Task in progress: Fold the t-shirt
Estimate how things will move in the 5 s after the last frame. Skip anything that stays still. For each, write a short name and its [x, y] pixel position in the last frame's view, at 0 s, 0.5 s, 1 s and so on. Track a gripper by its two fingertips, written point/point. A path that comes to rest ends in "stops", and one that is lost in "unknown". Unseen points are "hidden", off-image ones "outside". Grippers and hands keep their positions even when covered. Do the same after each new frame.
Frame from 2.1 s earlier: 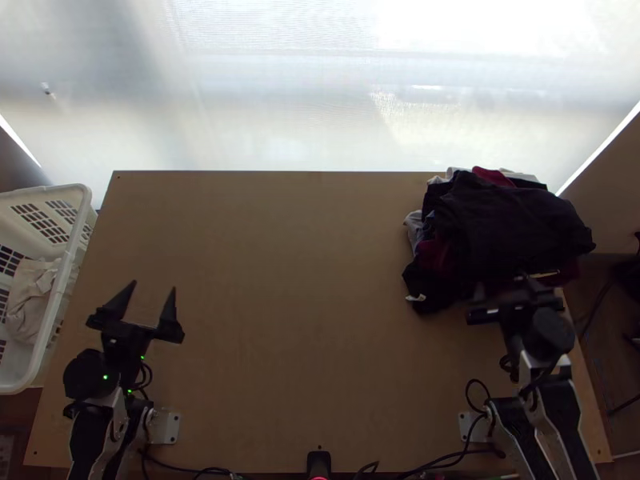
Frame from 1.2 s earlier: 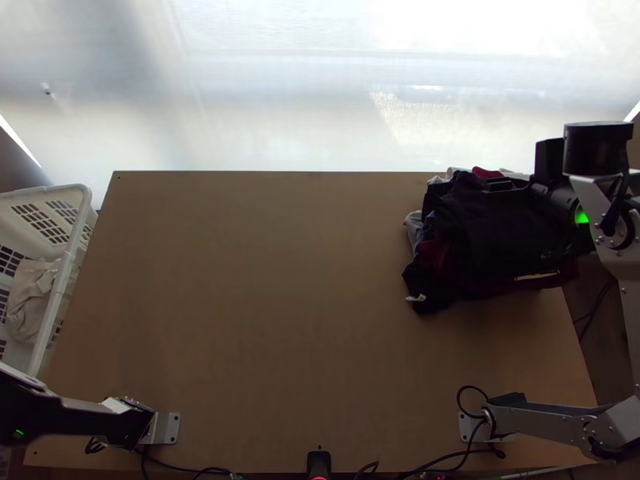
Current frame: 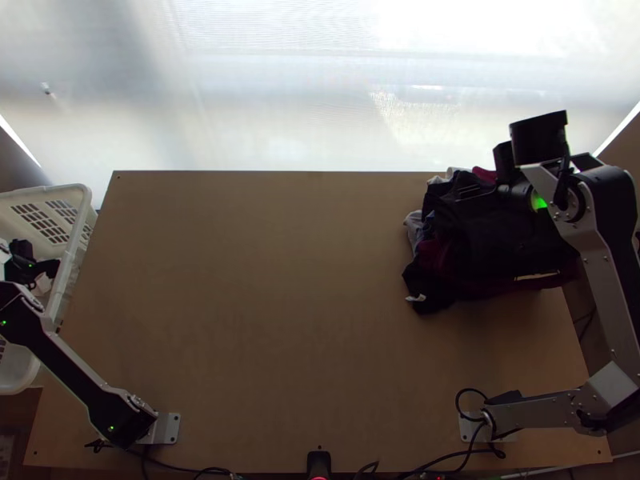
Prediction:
white printed t-shirt: [38, 300] [38, 300] [38, 300] [37, 292] [30, 268] [74, 243] [161, 267] [250, 309] [272, 323] stops
robot's left gripper: [33, 280]/[61, 274] [45, 272]/[72, 270] [56, 268]/[64, 269] [43, 265]/[43, 265] [2, 202]/[2, 202] [100, 167]/[100, 167] [280, 242]/[280, 242] [395, 306]/[396, 308] [383, 293]/[400, 346] [242, 249]/[263, 283] [172, 262]/[194, 292]
robot's right gripper: [466, 197]/[514, 184] [462, 204]/[508, 188] [460, 206]/[506, 188] [457, 207]/[503, 187] [440, 214]/[483, 191] [447, 252]/[487, 230] [462, 298]/[501, 279] [473, 323]/[513, 310] [462, 330]/[500, 319] [411, 326]/[441, 304] [372, 343]/[397, 321]

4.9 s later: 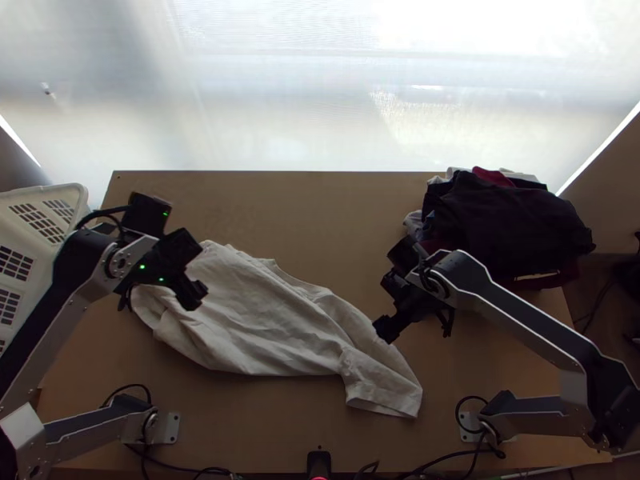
robot's left gripper: [184, 263]/[206, 293] [155, 261]/[177, 289] [174, 253]/[193, 284] [174, 252]/[193, 284] [176, 254]/[194, 286] [177, 252]/[195, 284] [200, 244]/[213, 276] [216, 231]/[230, 257] [210, 241]/[223, 263] [210, 251]/[213, 256] [206, 245]/[206, 245]
robot's right gripper: [375, 338]/[401, 316] [368, 354]/[391, 333] [366, 355]/[384, 337] [364, 349]/[381, 332] [366, 344]/[383, 325] [370, 335]/[373, 331] [368, 337]/[368, 337] stops

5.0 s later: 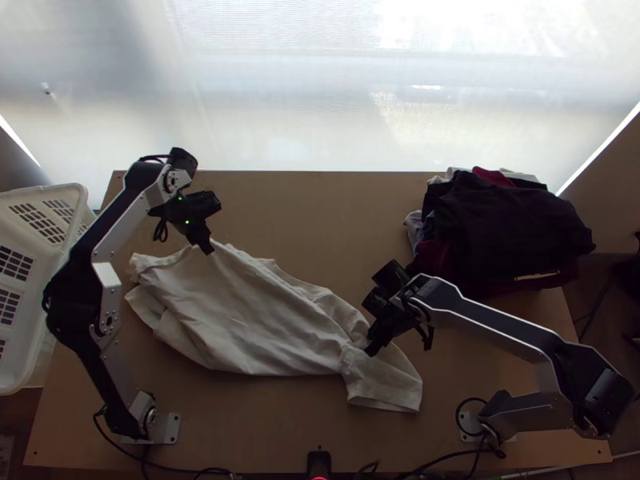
white printed t-shirt: [272, 322] [264, 306] [236, 270] [216, 267] [249, 313] [258, 335] [255, 337] [254, 337] [254, 337] [255, 335] [257, 331]
robot's left gripper: [206, 245]/[206, 245] [174, 225]/[174, 225] [77, 199]/[77, 199] outside [91, 339]/[92, 339] [149, 346]/[156, 351] [139, 318]/[167, 350] [158, 299]/[177, 325] [173, 303]/[188, 328] [168, 316]/[178, 336] [177, 304]/[177, 304]
robot's right gripper: [367, 338]/[367, 338] [372, 314]/[373, 314] [401, 259]/[401, 258] [421, 255]/[422, 255] [415, 320]/[415, 320] [405, 329]/[406, 329] [399, 328]/[399, 328] [395, 329]/[396, 328] [394, 326]/[395, 326] [395, 328]/[396, 328] [392, 322]/[392, 322]

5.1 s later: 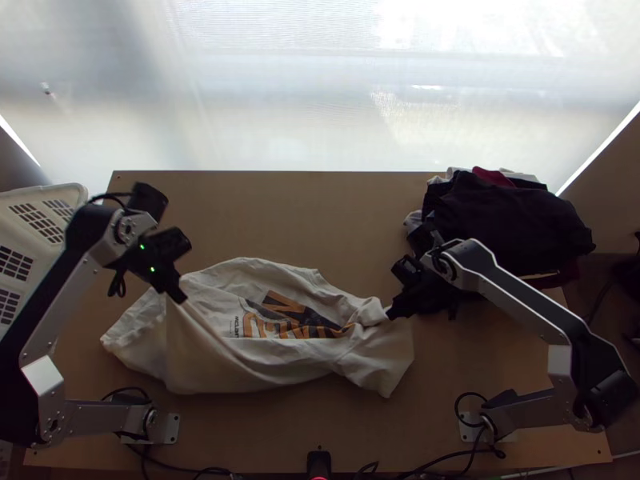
white printed t-shirt: [257, 330] [238, 263] [240, 168] [230, 202] [235, 232] [241, 263] [247, 270] [251, 258] [252, 249] [255, 252] [258, 256]
robot's left gripper: [174, 287]/[174, 287] [117, 176]/[117, 176] [12, 94]/[12, 94] outside [14, 238]/[14, 238] [82, 222]/[82, 222] [99, 205]/[99, 205] [110, 207]/[110, 207] [101, 185]/[111, 187] [67, 176]/[110, 184] [106, 225]/[143, 250]
robot's right gripper: [390, 314]/[390, 314] [398, 218]/[398, 218] [433, 133]/[434, 133] [434, 159]/[434, 159] [439, 232]/[439, 232] [422, 225]/[422, 225] [413, 205]/[414, 205] [406, 196]/[406, 195] [397, 170]/[408, 167] [390, 186]/[423, 178] [366, 280]/[390, 255]

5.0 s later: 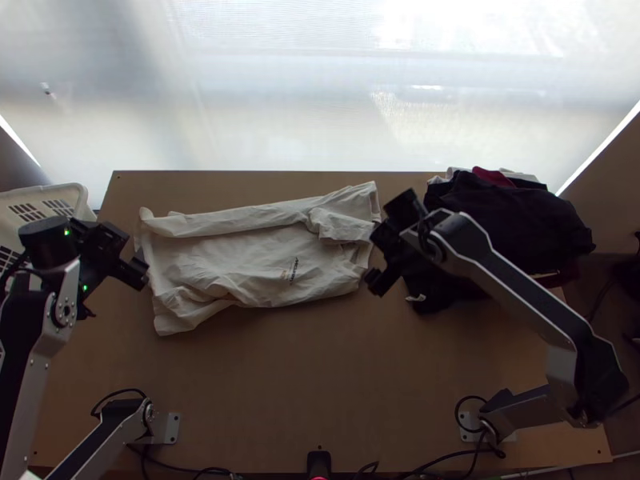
white printed t-shirt: [258, 256] [258, 256] [258, 256] [258, 256] [258, 256] [258, 255] [260, 256] [275, 267] stops
robot's left gripper: [106, 225]/[143, 250] [112, 250]/[145, 278] [104, 256]/[139, 283] [103, 262]/[138, 287] [106, 265]/[141, 290] [103, 267]/[138, 290] [107, 262]/[141, 286] [124, 264]/[154, 292] [166, 293]/[188, 322] [189, 315]/[205, 340] [195, 312]/[208, 331]
robot's right gripper: [366, 280]/[390, 255] [365, 327]/[376, 293] [355, 321]/[359, 290] [349, 314]/[352, 293] [341, 304]/[343, 286] [338, 283]/[338, 281] [351, 262]/[351, 262] [383, 265]/[383, 265] stops

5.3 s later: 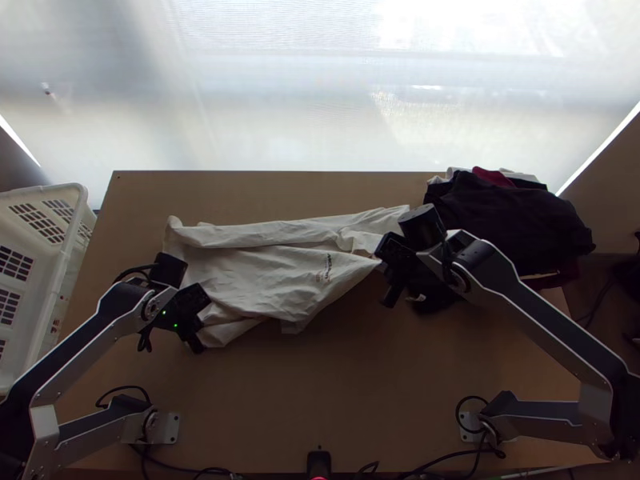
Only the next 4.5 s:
white printed t-shirt: [279, 269] [268, 269] [257, 273] [255, 274] [248, 273] [244, 272] [241, 272] stops
robot's left gripper: [200, 327]/[200, 328] [155, 301]/[155, 301] [124, 278]/[124, 278] [136, 271]/[136, 271] [124, 265]/[124, 265] [117, 259]/[117, 259] [115, 262]/[115, 262] [111, 268]/[111, 268] stops
robot's right gripper: [380, 265]/[380, 265] [383, 265]/[383, 264] [380, 253]/[384, 250] [353, 267]/[375, 246] [334, 300]/[352, 272] [316, 315]/[325, 283] [313, 301]/[320, 273] [305, 289]/[311, 262] [304, 290]/[309, 264] [303, 275]/[303, 273]

